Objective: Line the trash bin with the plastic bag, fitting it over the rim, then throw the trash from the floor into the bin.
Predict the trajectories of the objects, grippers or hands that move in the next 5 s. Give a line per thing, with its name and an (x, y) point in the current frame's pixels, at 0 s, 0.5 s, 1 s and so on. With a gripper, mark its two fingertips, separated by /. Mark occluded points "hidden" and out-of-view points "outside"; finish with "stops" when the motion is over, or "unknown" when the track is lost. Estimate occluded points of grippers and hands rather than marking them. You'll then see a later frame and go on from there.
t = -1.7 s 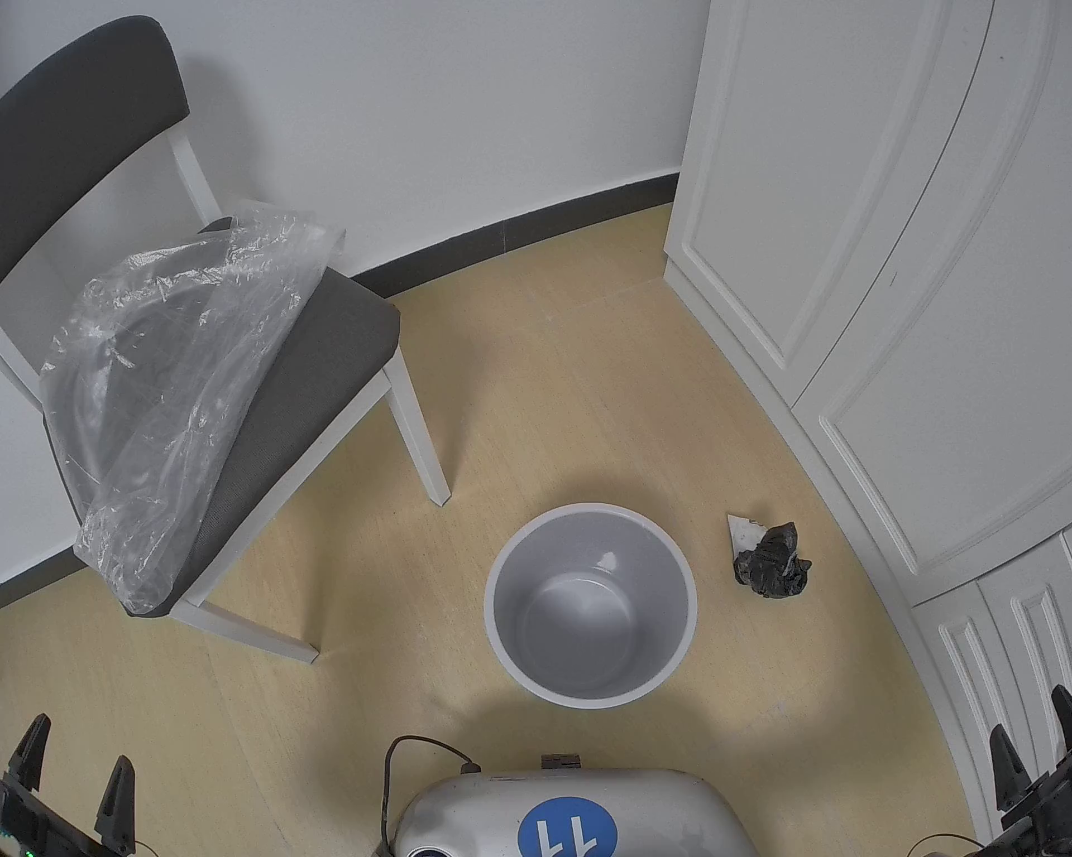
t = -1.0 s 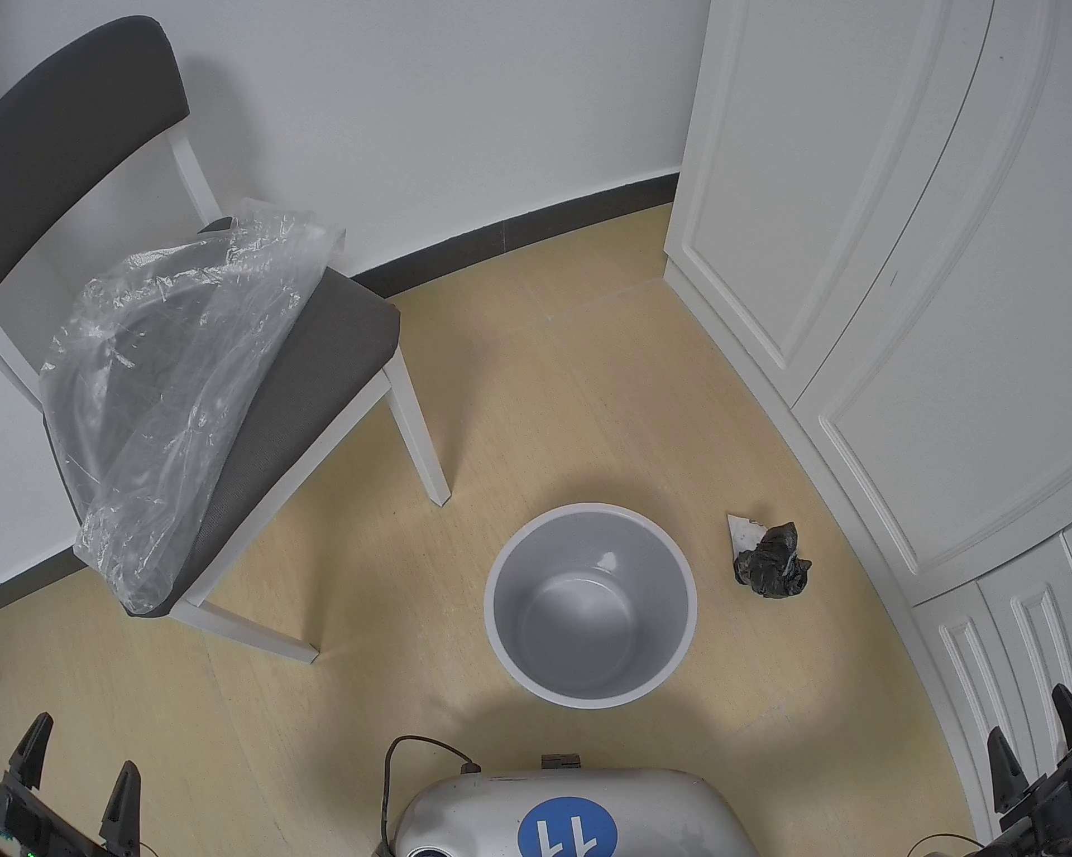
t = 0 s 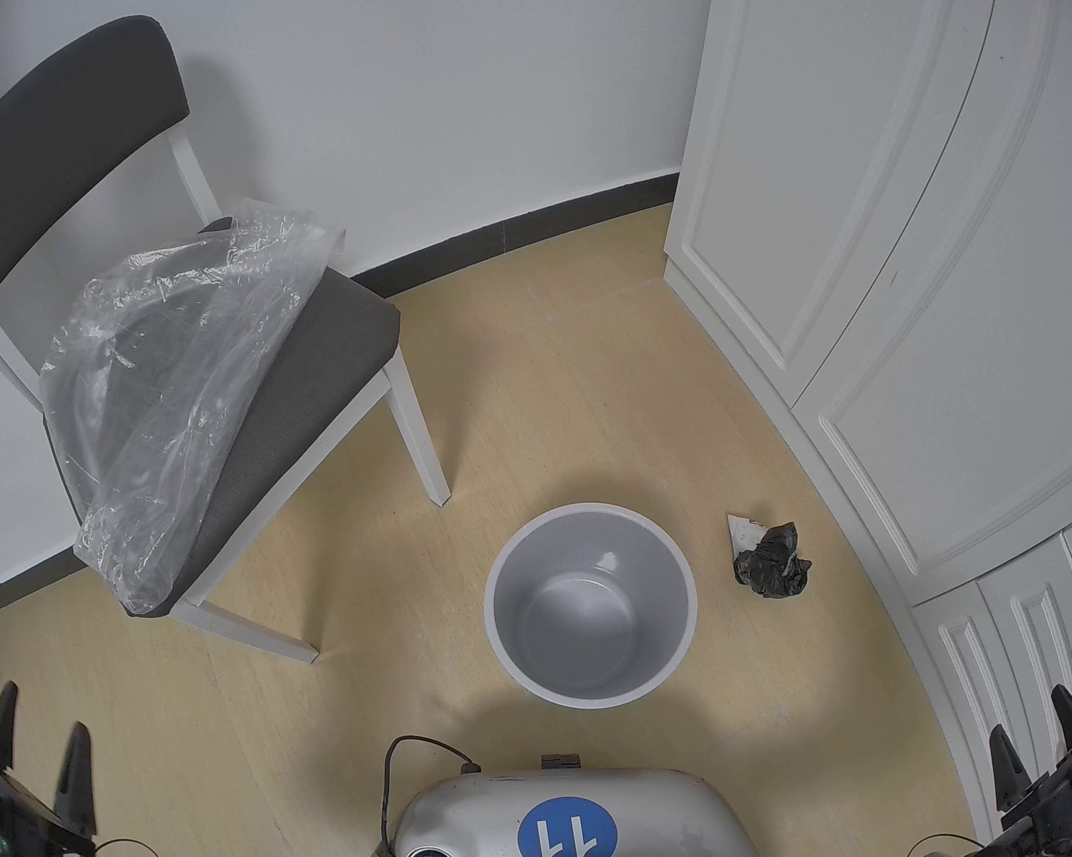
clear plastic bag: (176, 382) (176, 382) (176, 382) (176, 382) (175, 381) (170, 377) (167, 360) stops
robot's left gripper: (17, 687)/(83, 725) outside/(60, 715) outside/(74, 635) (45, 508)/(125, 593) (72, 499)/(146, 577) (41, 508)/(113, 575) (3, 473)/(79, 519) outside/(59, 433) (42, 462)/(121, 520) (90, 464)/(170, 531) (72, 410)/(145, 471)
robot's right gripper: (999, 728)/(1056, 690) (1057, 668)/outside (1057, 439)/outside (983, 413)/(1045, 425) (976, 417)/(1039, 427) (982, 408)/(1044, 420) (990, 401)/(1050, 414) (985, 405)/(1045, 416) stops

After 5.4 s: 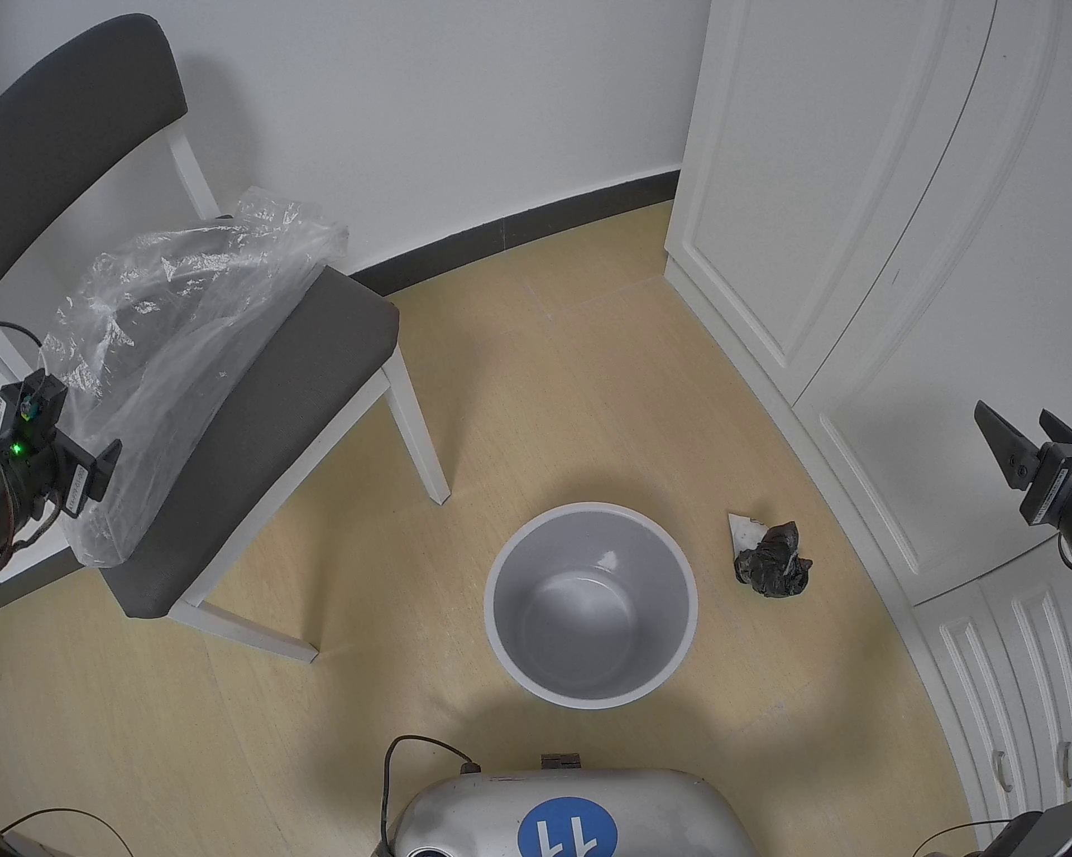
clear plastic bag: (172, 355) (172, 357) (172, 357) (172, 357) (172, 357) (172, 358) (174, 359) (180, 361) (244, 375) (382, 389) (501, 386)
robot's left gripper: (43, 388)/(115, 444) (77, 417)/(151, 482) (61, 434)/(132, 496) (78, 417)/(150, 479) (109, 384)/(181, 446) (103, 355)/(176, 412) (108, 369)/(178, 423) (152, 378)/(156, 381) (225, 378)/(230, 379) (368, 309)/(375, 307) (451, 233)/(459, 230)
robot's right gripper: (983, 407)/(1043, 415) (982, 408)/(1043, 416) (983, 407)/(1044, 415) (984, 405)/(1044, 414) (982, 406)/(1043, 414) (981, 406)/(1043, 414) (983, 403)/(1043, 412) (979, 406)/(1040, 414) (914, 389)/(977, 402) (713, 483)/(794, 493) (669, 538)/(755, 540)

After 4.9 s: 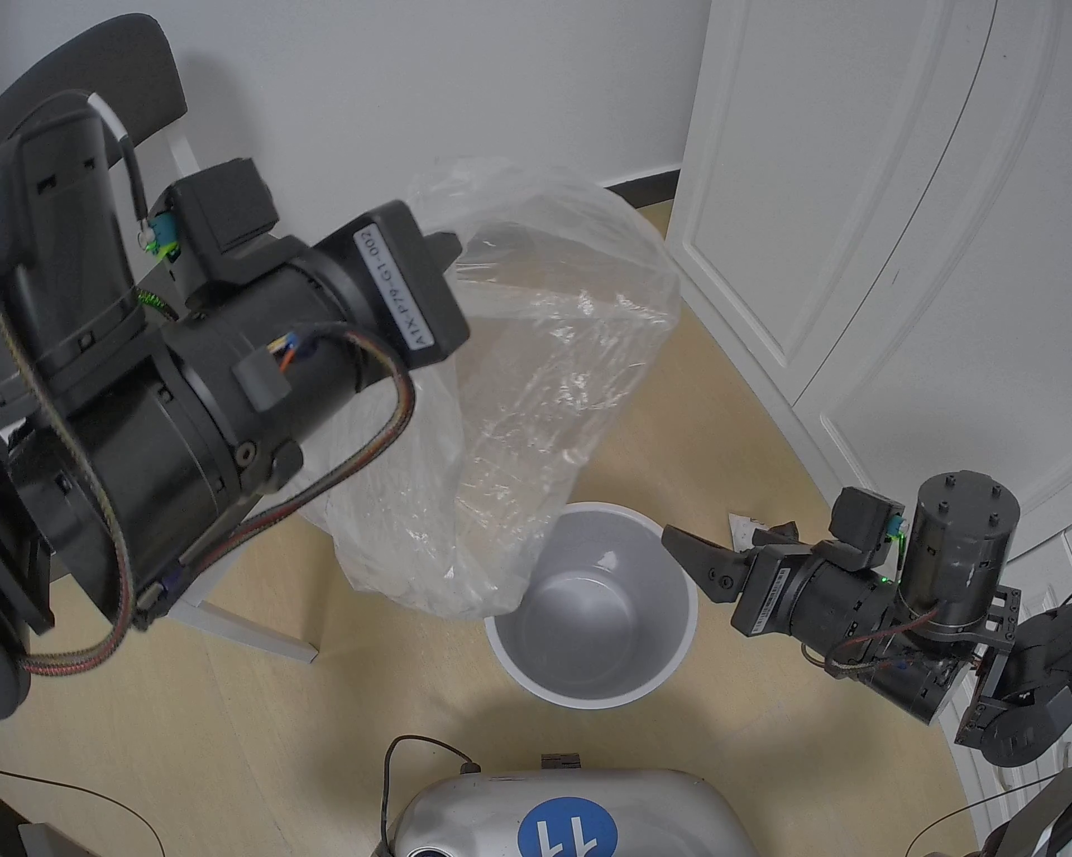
clear plastic bag: (484, 385) (569, 392) (601, 413) (600, 419) (587, 418) (572, 399) (558, 380) (529, 352) (503, 360) (519, 368) (519, 361)
robot's left gripper: (447, 245)/(456, 241) (467, 230)/(475, 226) (493, 206)/(504, 200) (521, 183)/(533, 176) (493, 162)/(505, 154) (507, 163)/(518, 155) (498, 141)/(510, 133) (439, 61)/(449, 51) (450, 55)/(460, 45) (461, 55)/(472, 45) (445, 46)/(456, 36)
robot's right gripper: (671, 532)/(757, 534) (683, 505)/(766, 515) (705, 515)/(785, 521) (695, 543)/(775, 541) (636, 601)/(721, 586) (631, 652)/(718, 615) (645, 686)/(732, 635) (651, 596)/(744, 577) (563, 546)/(652, 561) (529, 607)/(622, 611) (543, 547)/(634, 567)

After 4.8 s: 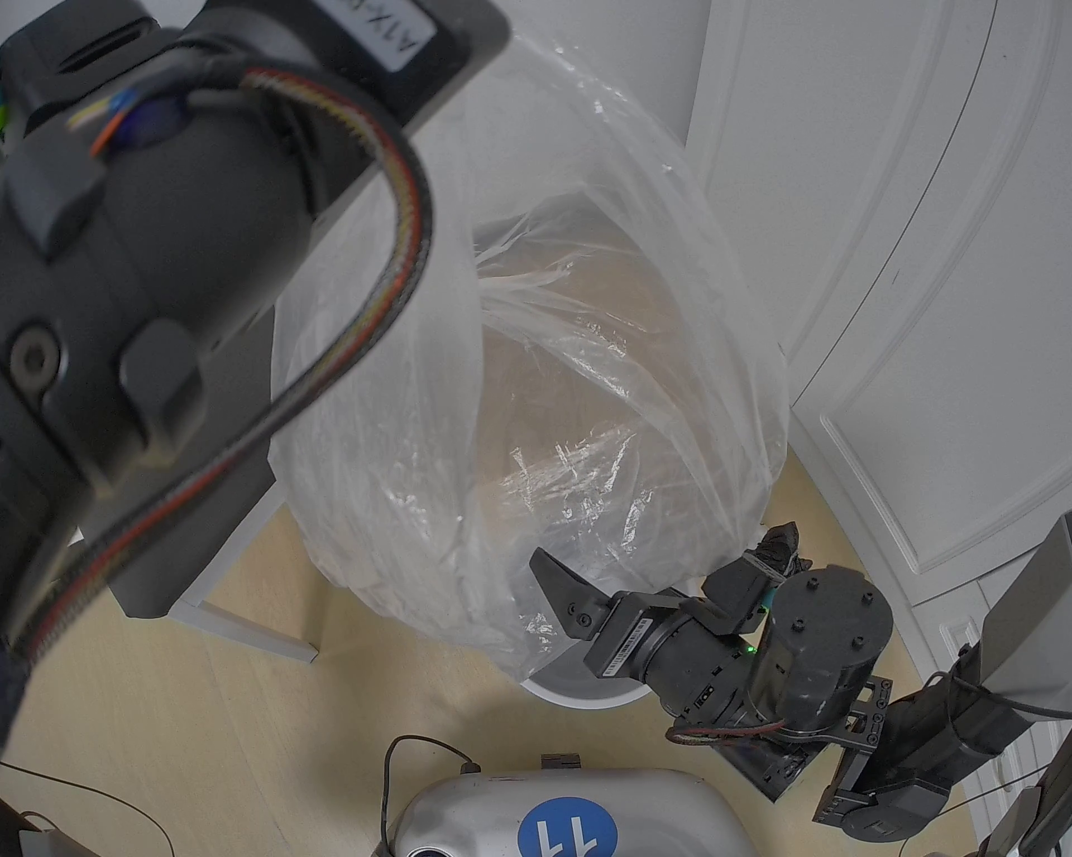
clear plastic bag: (523, 362) (511, 360) (502, 358) (510, 353) (551, 353) (586, 398) (586, 480) (557, 495) (560, 500) (573, 505) (570, 533)
robot's left gripper: (449, 51)/(459, 41) (440, 40)/(450, 30) (437, 38)/(448, 28) (434, 35)/(444, 25) (445, 56)/(456, 46) (479, 236)/(490, 233) (388, 380)/(397, 382) (315, 426)/(321, 429) (291, 451)/(297, 454) (282, 455)/(288, 459) (272, 454)/(278, 457)
robot's right gripper: (539, 557)/(630, 574) (549, 537)/(639, 559) (546, 556)/(636, 574) (552, 559)/(634, 575) (619, 527)/(624, 528) (699, 545)/(704, 544) (753, 541)/(758, 539) (775, 502)/(779, 501) (788, 520)/(792, 518) (826, 555)/(830, 552) (847, 577)/(851, 575)

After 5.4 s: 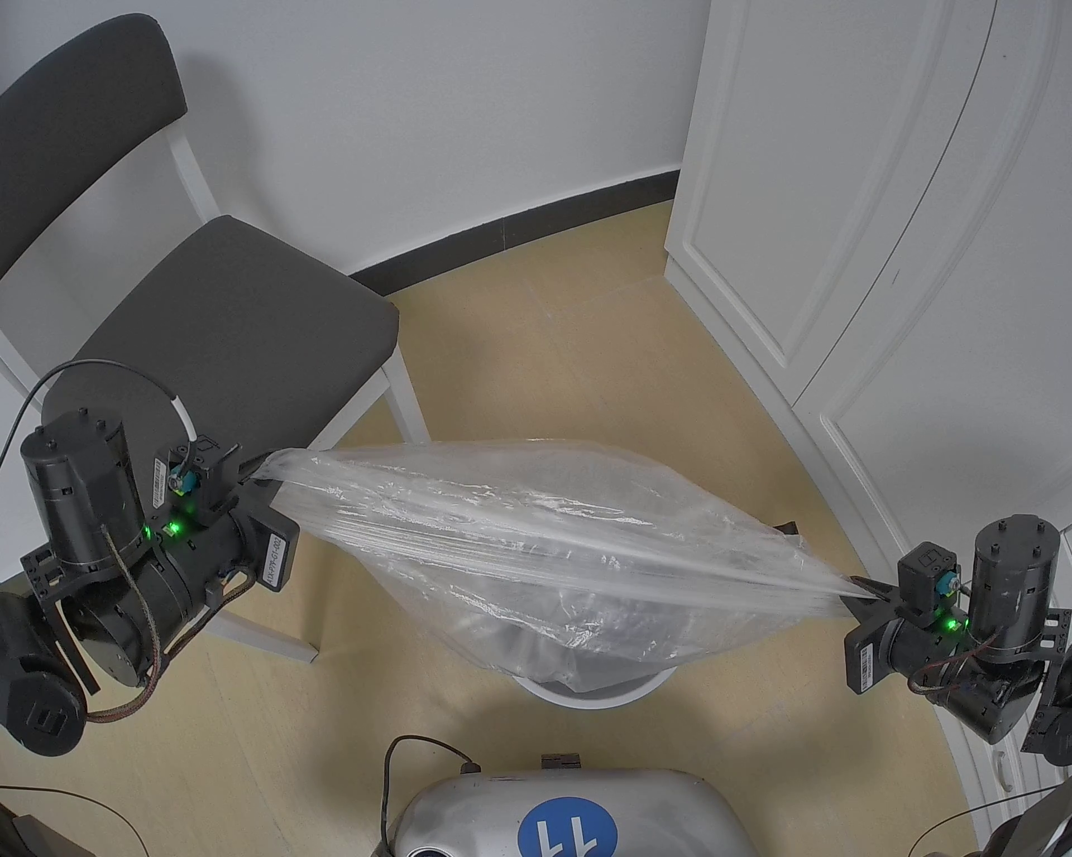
clear plastic bag: (566, 556) (591, 519) (645, 562) (637, 569) (628, 581) (621, 591) (620, 589) (619, 587) (614, 585) (613, 594) (621, 618)
robot's left gripper: (270, 454)/(275, 457) (322, 421)/(328, 424) (431, 510)/(438, 514) (459, 523)/(465, 527) (464, 542)/(469, 546) (485, 533)/(490, 536) (504, 550)/(509, 553) (521, 519)/(526, 521) (526, 505)/(531, 506) (507, 559)/(512, 561) (455, 592)/(460, 594)
robot's right gripper: (854, 586)/(858, 583) (838, 569)/(843, 566) (808, 592)/(812, 589) (779, 595)/(784, 592) (751, 612)/(756, 609) (728, 638)/(732, 636) (723, 645)/(727, 643) (712, 624)/(716, 622) (685, 608)/(689, 608) (702, 637)/(706, 636) (753, 675)/(757, 673)

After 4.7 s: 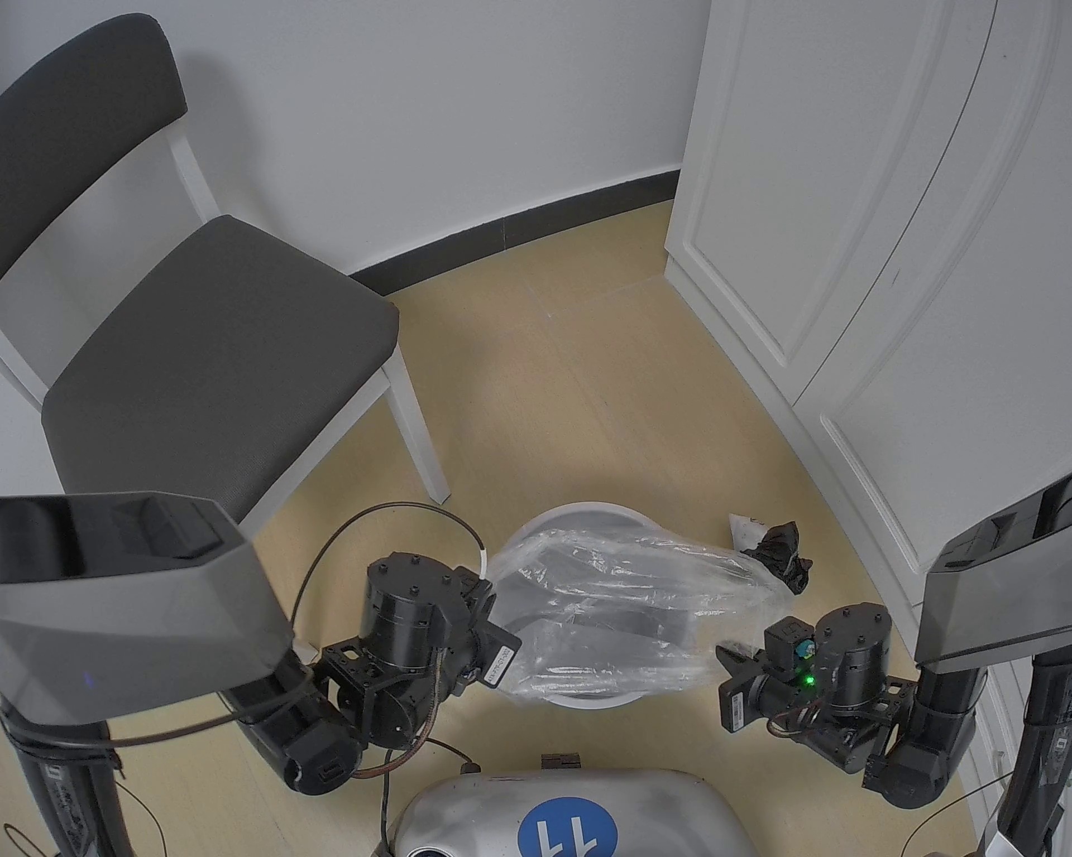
clear plastic bag: (620, 613) (622, 621) (631, 611) (644, 589) (639, 600) (635, 634) (636, 605) (641, 581) (646, 578) (643, 607) (638, 641)
robot's left gripper: (485, 592)/(490, 594) (444, 584)/(449, 587) (463, 530)/(468, 532) (510, 494)/(515, 495) (515, 518)/(520, 519) (493, 580)/(497, 582) (495, 531)/(501, 533) (541, 501)/(546, 503) (549, 525)/(554, 526) (524, 582)/(528, 584) (481, 620)/(486, 623)
robot's right gripper: (722, 649)/(726, 647) (768, 682)/(772, 679) (753, 693)/(757, 690) (764, 662)/(768, 659) (759, 660)/(763, 657) (743, 704)/(746, 701) (738, 696)/(741, 693) (739, 638)/(743, 635) (741, 624)/(745, 622) (740, 652)/(744, 650) (757, 698)/(760, 695)

